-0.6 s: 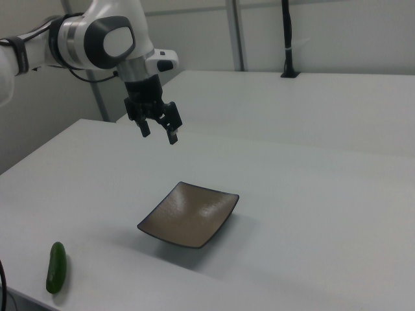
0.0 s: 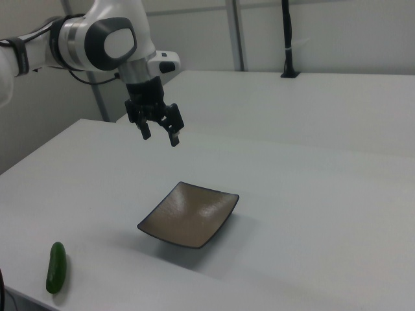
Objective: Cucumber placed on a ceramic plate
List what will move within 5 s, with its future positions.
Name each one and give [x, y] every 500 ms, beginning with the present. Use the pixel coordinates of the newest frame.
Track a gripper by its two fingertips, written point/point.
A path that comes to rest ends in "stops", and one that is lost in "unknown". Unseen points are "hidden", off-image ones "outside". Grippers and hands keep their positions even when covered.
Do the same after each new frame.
green cucumber: [57, 268] [57, 268] [57, 268] [57, 268] [57, 268] [57, 268] [57, 268] [55, 266] [53, 265] [66, 254] [102, 226]
gripper: [176, 145]/[150, 139] [175, 146]/[149, 141] [163, 160]/[131, 159] [135, 196]/[100, 197] [111, 233]/[73, 234] [65, 235]/[27, 239] [68, 247]/[33, 254] [70, 262]/[35, 268] [64, 271]/[44, 274] [64, 252]/[49, 254] [87, 210]/[73, 211]

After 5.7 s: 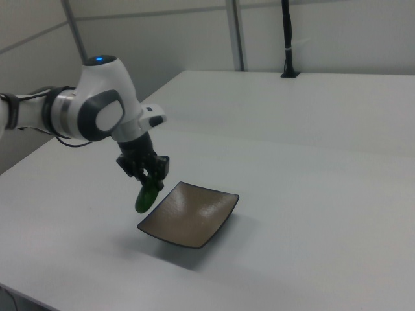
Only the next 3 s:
green cucumber: [150, 189] [173, 213] [181, 214] stops
gripper: [162, 189]/[149, 188] [184, 211]/[171, 210] [193, 207]/[166, 205] [196, 169]/[169, 165] [175, 139]/[148, 130] [172, 148]/[146, 143] [173, 150]/[147, 145]

